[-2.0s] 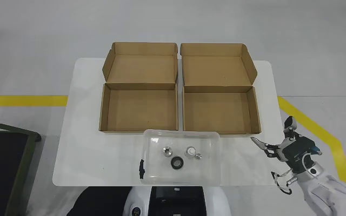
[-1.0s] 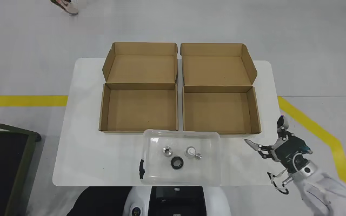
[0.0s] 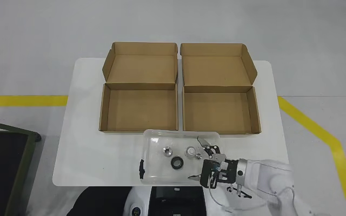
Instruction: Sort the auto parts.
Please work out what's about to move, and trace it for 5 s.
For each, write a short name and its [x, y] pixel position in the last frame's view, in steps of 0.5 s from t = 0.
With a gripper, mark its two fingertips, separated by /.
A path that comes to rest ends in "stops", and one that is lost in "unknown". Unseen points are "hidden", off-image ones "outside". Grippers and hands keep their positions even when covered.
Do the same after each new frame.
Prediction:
white plastic bottle: [190, 152] [190, 152] [190, 152] [190, 152] [190, 150] [190, 145] [190, 139] [196, 124] [211, 111] [210, 110] [195, 115]
robot's right gripper: [189, 179]/[197, 139] [185, 177]/[190, 139] [187, 172]/[193, 136] [185, 160]/[188, 144] [187, 158]/[189, 146] [186, 161]/[187, 148] [181, 153]/[184, 137] [189, 132]/[195, 114] [206, 118]/[213, 98] [204, 118]/[211, 99] [187, 121]/[193, 107]

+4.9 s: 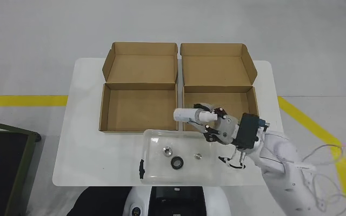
robot's right gripper: [188, 122]/[194, 107] [188, 117]/[194, 105] [189, 117]/[193, 107] [191, 115]/[196, 106] [190, 119]/[197, 105] [193, 125]/[208, 93] [193, 148]/[205, 109] [196, 173]/[199, 133] [199, 174]/[201, 138] [198, 167]/[198, 146] [197, 163]/[197, 149]

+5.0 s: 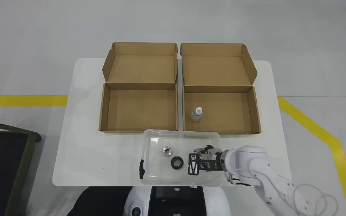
small metal part with yellowish end: hidden [195, 157] [187, 158] [183, 146] [191, 123] [200, 108] [200, 107] [209, 108] [216, 109] [214, 111] [213, 114]
robot's right gripper: [197, 163]/[197, 149] [195, 159]/[195, 155] [186, 159]/[187, 154] [179, 151]/[179, 146] [188, 127]/[190, 121] [201, 110]/[203, 102] [199, 110]/[202, 103] [206, 110]/[208, 106] [219, 110]/[221, 107] [214, 114]/[216, 111] [209, 117]/[211, 114]

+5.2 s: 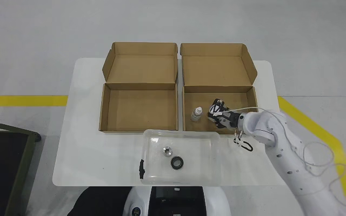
black cylindrical sleeve: [177, 163] [177, 163] [177, 163] [177, 163] [177, 163] [177, 163] [177, 163] [177, 161] [176, 160] [175, 156] [171, 150]
robot's right gripper: [208, 118]/[211, 112] [204, 119]/[211, 106] [207, 121]/[216, 103] [194, 153]/[199, 127] [184, 172]/[186, 143] [180, 176]/[181, 146] [177, 175]/[179, 146] [174, 170]/[175, 152] [174, 168]/[174, 151] [172, 167]/[172, 148] [168, 161]/[169, 139]

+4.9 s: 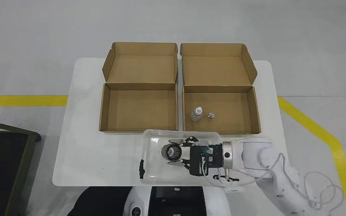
black cylindrical sleeve: [171, 152] [172, 141] [178, 128] [184, 116] [184, 110] [168, 120] [158, 120] [146, 116] [143, 114] [146, 116] [147, 116]
robot's right gripper: [168, 163]/[169, 142] [167, 153]/[170, 130] [172, 142]/[177, 115] [177, 130]/[184, 102] [177, 124]/[185, 97] [162, 130]/[167, 109] [153, 129]/[158, 112] [141, 124]/[146, 108] [138, 122]/[143, 107] [139, 122]/[143, 108] [140, 126]/[147, 104]

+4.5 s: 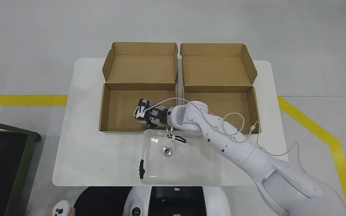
silver metal bushing: [168, 151] [168, 151] [168, 151] [168, 151] hidden [168, 151] [168, 151] [168, 151] [167, 152] [164, 155] [161, 150]
robot's right gripper: [139, 122]/[143, 108] [140, 126]/[147, 104] [137, 131]/[145, 95] [145, 150]/[150, 108] [159, 169]/[160, 128] [164, 176]/[165, 138] [166, 170]/[167, 138] [165, 160]/[166, 143] [164, 157]/[164, 148] [161, 161]/[162, 151] [155, 157]/[157, 145]

